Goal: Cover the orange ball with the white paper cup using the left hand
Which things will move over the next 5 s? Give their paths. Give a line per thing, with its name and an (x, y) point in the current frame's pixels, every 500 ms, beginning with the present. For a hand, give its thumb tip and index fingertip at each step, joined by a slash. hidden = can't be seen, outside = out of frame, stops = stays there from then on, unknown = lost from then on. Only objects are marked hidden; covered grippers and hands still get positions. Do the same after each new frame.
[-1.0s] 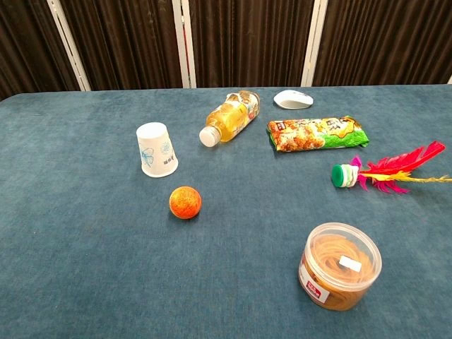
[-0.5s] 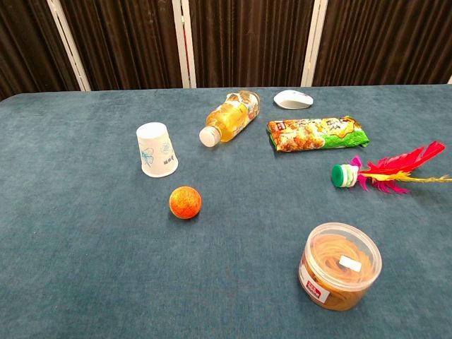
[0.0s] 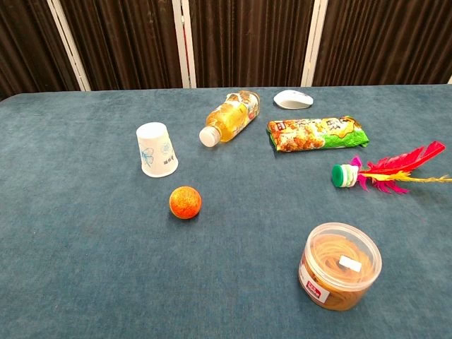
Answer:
white paper cup: (157, 150) (157, 150) (157, 150) (157, 150) (157, 150) (158, 153) (172, 140) (186, 168) (186, 174) (180, 179) (181, 196)
left robot hand: outside (56, 148)/(78, 71) (119, 129)/(132, 73) (153, 144)/(165, 95) (156, 148)/(165, 108) (160, 150)/(164, 126) (171, 133)/(177, 108) (182, 162)/(196, 133) (183, 169)/(197, 140) (175, 173)/(190, 142) (161, 187)/(183, 140)

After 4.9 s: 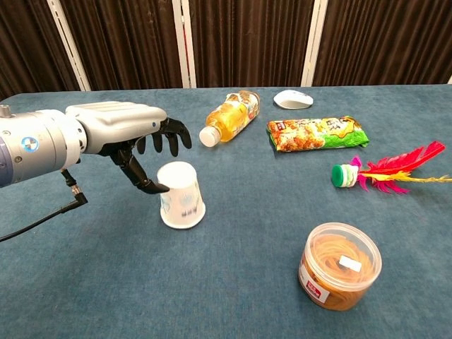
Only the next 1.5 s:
left robot hand: (169, 189)/(190, 148) (130, 178)/(157, 108) (35, 182)/(66, 90) outside

